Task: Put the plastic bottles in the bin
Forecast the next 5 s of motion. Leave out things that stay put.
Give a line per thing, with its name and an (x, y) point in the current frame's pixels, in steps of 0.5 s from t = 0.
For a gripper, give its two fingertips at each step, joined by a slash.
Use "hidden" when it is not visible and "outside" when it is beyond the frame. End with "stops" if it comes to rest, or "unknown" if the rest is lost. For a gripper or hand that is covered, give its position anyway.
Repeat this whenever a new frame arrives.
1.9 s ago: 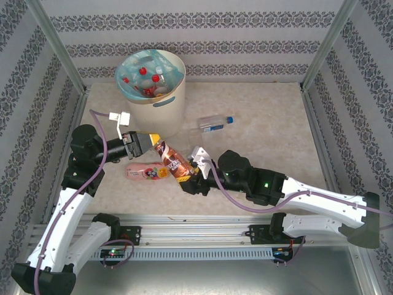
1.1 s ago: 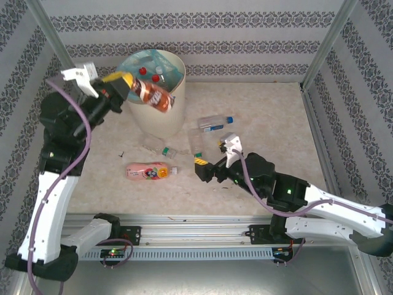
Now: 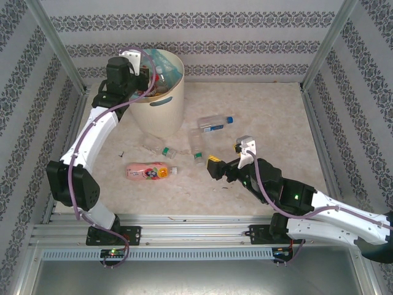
clear labelled bottle with green neck: (196, 146) (196, 146) (196, 146) (196, 146) (196, 146) (196, 146) (196, 146) (200, 149) (197, 154) (190, 154) (181, 159)
robot's left gripper: (139, 69)/(144, 70) (145, 77)/(150, 78) (145, 78)/(151, 79) (132, 55)/(144, 57) (129, 80)/(138, 81) (136, 139)/(145, 141) (134, 147)/(144, 149) (132, 146)/(142, 148) (140, 133)/(151, 135) (156, 120)/(164, 127) (165, 127)/(164, 144)
robot's right gripper: (210, 156)/(232, 147) (210, 157)/(232, 148) (209, 157)/(232, 149) (207, 158)/(230, 150) (200, 146)/(222, 141) (193, 149)/(212, 147) (190, 150)/(207, 149) (196, 155)/(206, 154) (192, 159)/(202, 156) (187, 162)/(193, 156) (180, 171)/(182, 163)

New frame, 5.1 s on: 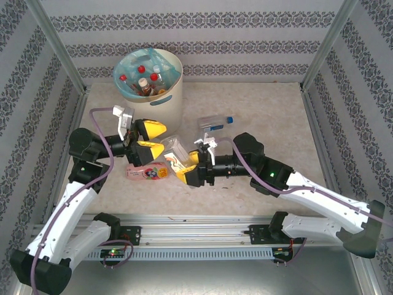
clear labelled bottle with green neck: (179, 160) (166, 140) (154, 120) (145, 99) (150, 78) (153, 73) (156, 72) hidden hidden hidden hidden
robot's left gripper: (166, 129)/(164, 147) (172, 144)/(167, 163) (166, 139)/(166, 148) (122, 73)/(134, 79) (135, 52)/(147, 53) (146, 50)/(156, 53) (144, 56)/(159, 59) (142, 50)/(153, 50) (150, 61)/(157, 62) (132, 100)/(143, 103) (104, 155)/(127, 154)
robot's right gripper: (177, 174)/(180, 164) (171, 177)/(173, 168) (170, 177)/(178, 157) (197, 155)/(215, 141) (203, 153)/(222, 140) (207, 152)/(227, 140) (204, 153)/(223, 142) (201, 154)/(220, 143) (200, 142)/(220, 136) (177, 162)/(190, 150) (160, 187)/(166, 168)

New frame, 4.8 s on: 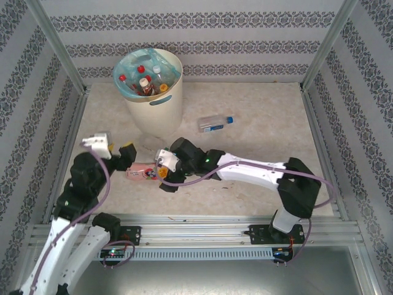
pink bottle: (150, 171) (148, 170) (146, 166) (146, 167) (147, 167) (149, 168) (145, 169) (149, 165) (167, 153) (165, 136) (151, 115)
robot's left gripper: (114, 142)/(132, 142) (101, 156)/(125, 154) (100, 157)/(124, 154) (100, 157)/(124, 154) (99, 156)/(123, 152) (100, 154)/(124, 151) (102, 156)/(126, 153) (103, 156)/(127, 154) (135, 144)/(152, 143) (150, 139)/(158, 137) (145, 138)/(150, 138)
robot's right gripper: (162, 183)/(169, 164) (157, 183)/(162, 163) (158, 182)/(162, 163) (160, 178)/(163, 168) (177, 179)/(179, 173) (161, 181)/(166, 167) (162, 179)/(164, 174) (170, 180)/(172, 175) (190, 173)/(193, 168) (190, 173)/(193, 168) (184, 176)/(189, 166)

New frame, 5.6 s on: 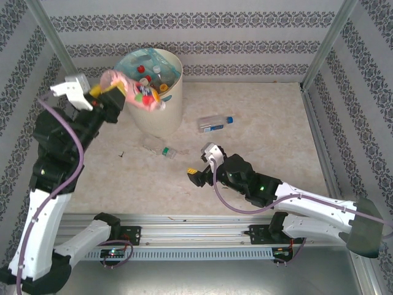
pink bottle: (133, 90) (149, 63) (152, 63) (152, 65) (149, 66) (149, 67) (149, 68) (149, 69) (148, 70) (145, 70) (150, 73)
robot's left gripper: (111, 85)/(121, 85) (131, 48)/(142, 49) (138, 48)/(148, 49) (140, 51)/(150, 52) (138, 56)/(147, 57) (138, 58)/(148, 58) (134, 61)/(150, 61) (123, 42)/(138, 41) (143, 46)/(152, 45) (134, 70)/(140, 70) (127, 85)/(133, 85)
robot's right gripper: (189, 168)/(205, 152) (188, 168)/(204, 151) (189, 169)/(205, 153) (189, 169)/(204, 154) (189, 171)/(204, 156) (186, 173)/(202, 159) (187, 173)/(202, 159) (187, 173)/(202, 160) (185, 173)/(200, 159) (183, 176)/(198, 164) (180, 179)/(194, 166)

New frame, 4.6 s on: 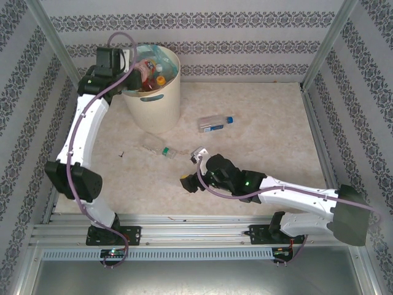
clear bottle with blue cap: (214, 124) (214, 124) (214, 124) (214, 124) (214, 124) (217, 125) (222, 126) (223, 128) (204, 132) (193, 137) (185, 144)
robot's left gripper: (131, 77)/(137, 77) (127, 84)/(134, 83) (128, 92)/(137, 92) (155, 143)/(168, 154) (147, 140)/(164, 155) (141, 137)/(160, 152) (141, 137)/(160, 151) (139, 136)/(159, 151) (139, 129)/(160, 138) (159, 123)/(173, 128) (175, 128)/(183, 130)
robot's right gripper: (182, 178)/(197, 165) (179, 179)/(194, 166) (202, 132)/(222, 127) (215, 122)/(234, 129) (203, 115)/(220, 126) (209, 121)/(222, 130) (214, 128)/(228, 138) (215, 133)/(224, 138) (199, 143)/(209, 143) (188, 155)/(197, 150) (182, 162)/(190, 155)

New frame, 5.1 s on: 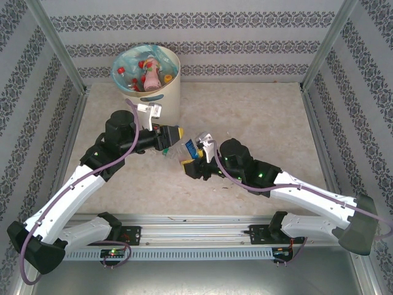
clear bottle with blue cap: (184, 146) (179, 131) (146, 90) (136, 76) (138, 78) stops
robot's left gripper: (177, 129)/(183, 131) (166, 108)/(171, 109) (122, 42)/(130, 43) (122, 47)/(129, 47) (134, 58)/(140, 58) (134, 63)/(140, 63) (134, 69)/(143, 69) (109, 52)/(125, 50) (109, 115)/(126, 116) (116, 147)/(132, 148) (116, 148)/(132, 149)
robot's right gripper: (182, 164)/(189, 157) (184, 156)/(203, 144) (209, 146)/(231, 140) (215, 147)/(236, 142) (216, 149)/(236, 145) (215, 150)/(235, 146) (215, 151)/(235, 148) (202, 149)/(222, 144) (167, 153)/(181, 142) (161, 163)/(173, 151) (164, 165)/(173, 155)

